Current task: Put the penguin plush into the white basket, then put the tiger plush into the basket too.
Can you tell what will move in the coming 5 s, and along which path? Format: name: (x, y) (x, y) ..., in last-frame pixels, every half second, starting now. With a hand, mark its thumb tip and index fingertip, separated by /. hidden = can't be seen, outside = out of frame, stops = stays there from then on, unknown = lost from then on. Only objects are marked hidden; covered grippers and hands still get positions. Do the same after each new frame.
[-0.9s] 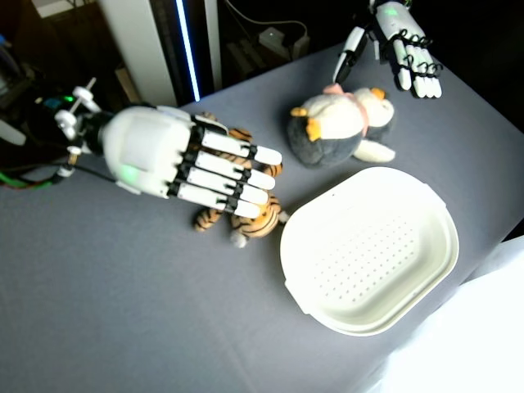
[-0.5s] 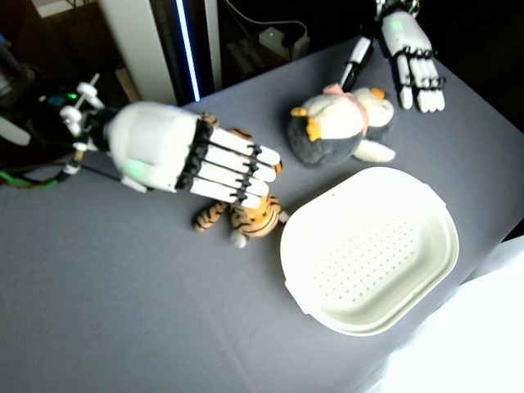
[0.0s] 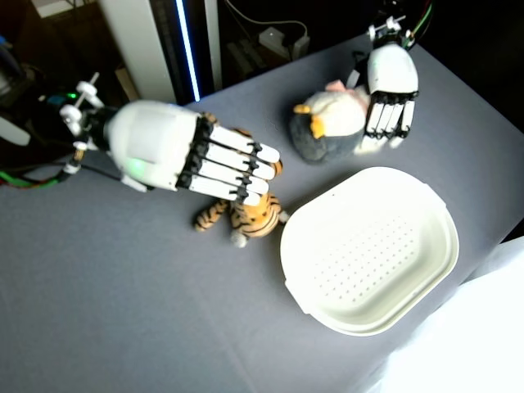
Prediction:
grey and white penguin plush: (344, 123) (361, 147) (377, 171) (393, 195) (401, 210) stops
orange striped tiger plush: (239, 185) (239, 185) (239, 185) (239, 185) (239, 185) (238, 187) (243, 194) (278, 220) (312, 246) (333, 261) (333, 262)
left robot hand: (223, 138)/(277, 156) (222, 137)/(277, 154) (220, 135)/(278, 151) (218, 127)/(279, 139) (215, 107)/(276, 108) (216, 138)/(259, 144) (226, 153)/(258, 157) (265, 164)/(305, 164) (307, 187)/(350, 186) (339, 194)/(393, 196) (346, 178)/(418, 181)
right robot hand: (348, 94)/(370, 137) (360, 116)/(398, 158) (373, 139)/(426, 179) (379, 150)/(446, 186) (364, 121)/(437, 137) (350, 98)/(433, 92) (354, 95)/(441, 82) (352, 90)/(439, 73) stops

